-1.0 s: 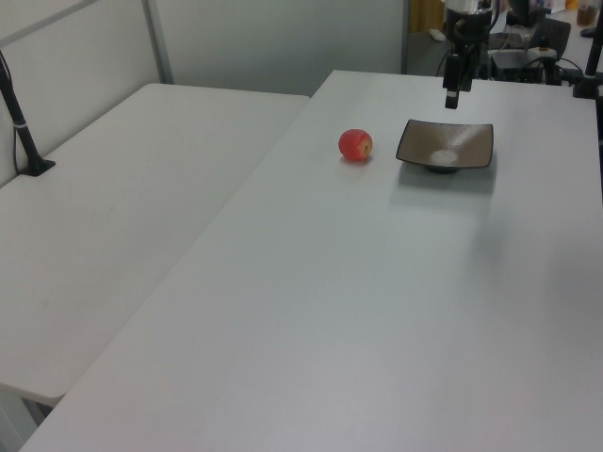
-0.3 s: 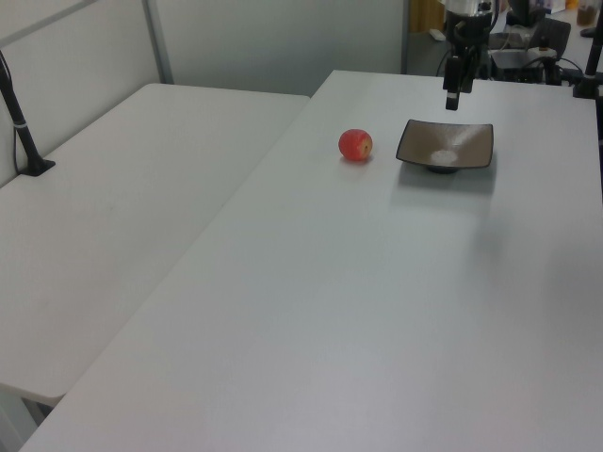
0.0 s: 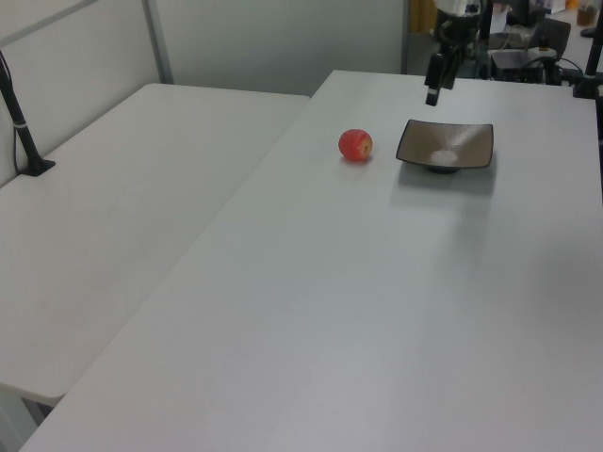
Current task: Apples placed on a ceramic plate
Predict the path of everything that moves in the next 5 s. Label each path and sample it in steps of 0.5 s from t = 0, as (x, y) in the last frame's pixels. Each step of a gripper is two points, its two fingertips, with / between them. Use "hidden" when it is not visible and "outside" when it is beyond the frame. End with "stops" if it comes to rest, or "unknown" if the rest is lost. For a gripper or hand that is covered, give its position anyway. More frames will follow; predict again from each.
red apple: (355, 145) (355, 145) (355, 145) (355, 145) (355, 145) (355, 141) (357, 116) (386, 107) (430, 115) (439, 142) (457, 139)
gripper: (447, 89)/(432, 105) (402, 100)/(386, 117) (384, 101)/(366, 118) (373, 114)/(354, 131) (369, 124)/(351, 142) (364, 135)/(350, 149) (362, 120)/(347, 133) (388, 95)/(373, 108) (438, 103)/(427, 122) (440, 106)/(428, 127) (467, 93)/(456, 113)

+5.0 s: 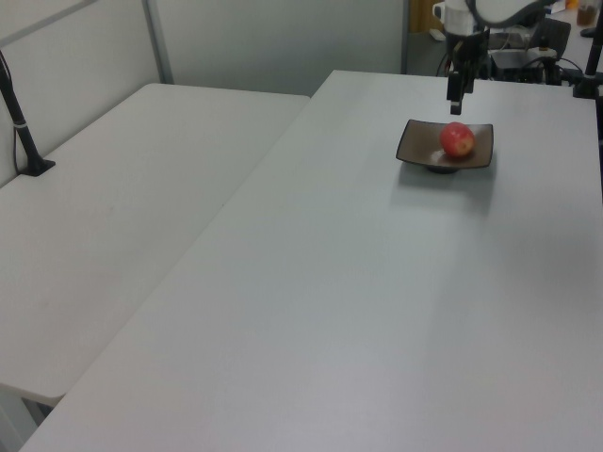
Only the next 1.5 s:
red apple: (457, 139) (441, 142) stops
gripper: (467, 94)/(455, 114) (471, 77)/(457, 91) (459, 100)/(449, 117) (456, 106)/(447, 124)

